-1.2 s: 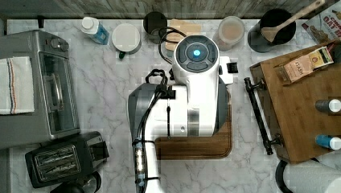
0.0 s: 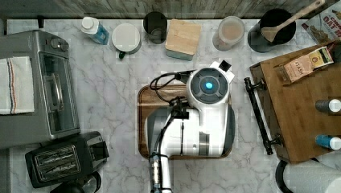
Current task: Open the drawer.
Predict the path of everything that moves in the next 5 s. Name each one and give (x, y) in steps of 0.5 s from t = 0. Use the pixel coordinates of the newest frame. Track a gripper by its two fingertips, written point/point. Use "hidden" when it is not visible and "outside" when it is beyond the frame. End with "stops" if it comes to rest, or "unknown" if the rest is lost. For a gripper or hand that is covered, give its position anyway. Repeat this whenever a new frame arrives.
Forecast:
wooden drawer with black handle: (302, 103) (302, 103) (302, 103) (302, 103) (302, 103) (302, 103) (302, 103) (301, 103) (298, 104) (286, 108) (270, 113)
gripper: (216, 98)/(190, 100) (249, 100)/(223, 107) (277, 110)/(252, 115) (277, 114)/(252, 118) (277, 105)/(253, 111) (267, 105)/(245, 111) (262, 108)/(241, 114) (262, 109)/(241, 115) (258, 110)/(238, 116) (248, 112)/(227, 119) (227, 117)/(206, 124)

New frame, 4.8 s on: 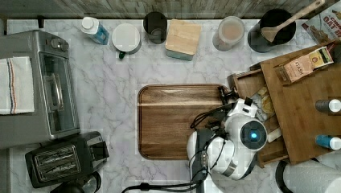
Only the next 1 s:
wooden drawer with black handle: (275, 111) (261, 115) (253, 118)
gripper: (234, 116)/(214, 123) (217, 118)/(196, 123) (210, 119)/(189, 122)

